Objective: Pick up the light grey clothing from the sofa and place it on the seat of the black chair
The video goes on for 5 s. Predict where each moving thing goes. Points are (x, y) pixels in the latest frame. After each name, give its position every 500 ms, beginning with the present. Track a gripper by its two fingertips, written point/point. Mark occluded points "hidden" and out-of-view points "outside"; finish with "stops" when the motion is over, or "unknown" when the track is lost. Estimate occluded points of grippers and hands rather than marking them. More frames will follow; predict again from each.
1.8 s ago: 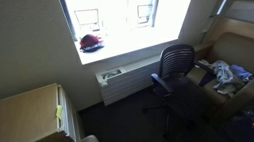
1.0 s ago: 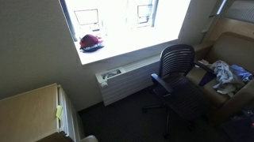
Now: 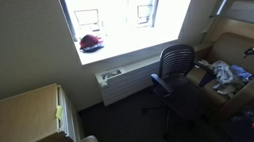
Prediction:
gripper: outside/(245, 57) outside/(244, 57) outside/(244, 74) (247, 75)/(236, 70) (238, 75)/(228, 69) (238, 78)/(228, 73) (242, 85)/(231, 80) (239, 85)/(231, 82) (232, 77)/(230, 76) (235, 49)/(235, 48) (237, 63)/(232, 60)

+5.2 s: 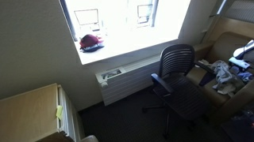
light grey clothing: (226, 75) (226, 75) (226, 75) (224, 73) (220, 59) (220, 36) (213, 25) (208, 34) (217, 57) (206, 69) (198, 71)
gripper: (238, 73)/(230, 70) (238, 85)/(227, 82) (233, 86)/(228, 84) (225, 70)/(225, 70) (228, 44)/(228, 44) (235, 17)/(235, 16) outside outside (233, 32)/(233, 32) (214, 54)/(214, 54) (194, 55)/(194, 55)

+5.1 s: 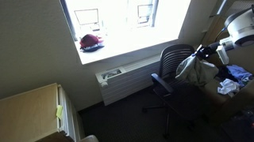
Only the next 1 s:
light grey clothing: (196, 71) (184, 80) (172, 88)
gripper: (192, 56)/(192, 56) (184, 65)/(184, 65) (185, 67)/(184, 65)

